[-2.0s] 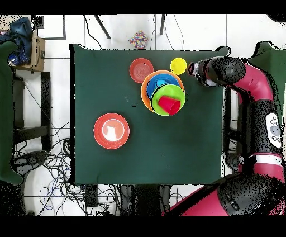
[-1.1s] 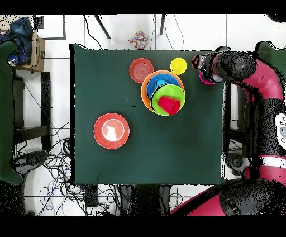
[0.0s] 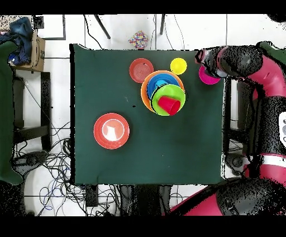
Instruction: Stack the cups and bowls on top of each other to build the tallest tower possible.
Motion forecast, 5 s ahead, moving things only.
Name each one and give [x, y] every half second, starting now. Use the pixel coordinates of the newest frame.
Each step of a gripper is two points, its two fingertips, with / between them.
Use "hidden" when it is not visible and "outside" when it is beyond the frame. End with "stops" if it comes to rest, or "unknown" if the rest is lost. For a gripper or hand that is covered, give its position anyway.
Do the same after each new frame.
gripper: [196, 54]/[204, 56] [183, 50]/[191, 52] [179, 51]/[187, 53] [181, 55]/[190, 56] [183, 58]/[192, 59] [183, 59]/[191, 61] [181, 61]/[189, 63] [178, 65]/[186, 67] [180, 68]/[183, 68] [183, 68]/[183, 68] [185, 67]/[185, 67]

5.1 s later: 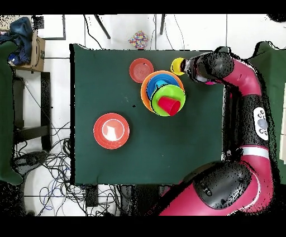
yellow cup: [179, 66] [184, 61] [187, 59] [180, 64] [172, 73] [166, 82] [164, 86] [164, 87] [165, 88] [166, 89] [164, 92]
gripper: [186, 66]/[186, 66] [193, 60]/[193, 60] [197, 59]/[197, 59] [190, 64]/[190, 64] [182, 74]/[182, 74] [175, 83]/[175, 83] [173, 86]/[173, 86] [173, 87]/[173, 87] [174, 88]/[174, 88] [174, 89]/[174, 89] [172, 91]/[172, 91]

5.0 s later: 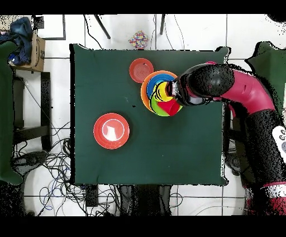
yellow cup: [164, 92] [163, 93] [162, 94] [158, 100] [155, 101] stops
gripper: [172, 91]/[172, 91] [171, 92]/[171, 92] [172, 93]/[172, 93] [167, 93]/[176, 93] [168, 92]/[177, 93] [169, 91]/[178, 92] [177, 79]/[187, 80] [185, 67]/[194, 69] [186, 66]/[195, 68] [191, 74]/[200, 76] [206, 84]/[214, 87]

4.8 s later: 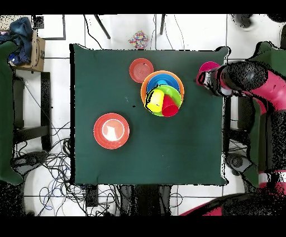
gripper: [198, 80]/[207, 82] [210, 87]/[218, 89] [210, 87]/[218, 89] [207, 87]/[215, 89] [206, 84]/[214, 86] [206, 80]/[214, 82] [207, 75]/[215, 78] [208, 74]/[216, 76] [207, 74]/[215, 76] [202, 75]/[209, 77] [195, 76]/[202, 78]

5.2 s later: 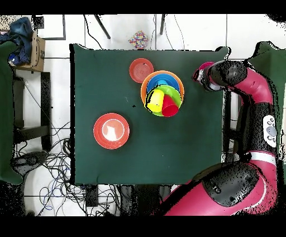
magenta bowl: [209, 73] [207, 74] [209, 73] [213, 76] [214, 77] [213, 87] [217, 92] [218, 88] [217, 84] [210, 81] [194, 77]
gripper: [194, 77]/[202, 79] [196, 78]/[203, 79] [199, 77]/[204, 78] [206, 74]/[207, 75] [208, 74]/[208, 74] [206, 83]/[206, 83] [210, 89]/[210, 89] [213, 86]/[213, 86] [213, 80]/[213, 80] [206, 78]/[206, 78] [191, 76]/[191, 76]

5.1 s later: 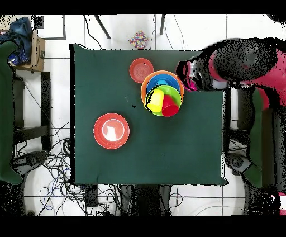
magenta bowl: [191, 76] [175, 71] [169, 69] [169, 70] [167, 71] [165, 71] [164, 73] hidden hidden hidden hidden
gripper: [188, 74]/[188, 74] [171, 67]/[171, 67] [165, 66]/[165, 66] [166, 67]/[166, 67] [164, 67]/[164, 67] [161, 69]/[161, 69] [162, 69]/[162, 69] [160, 72]/[160, 72] [158, 76]/[158, 76] [155, 82]/[155, 82] [155, 83]/[155, 83]

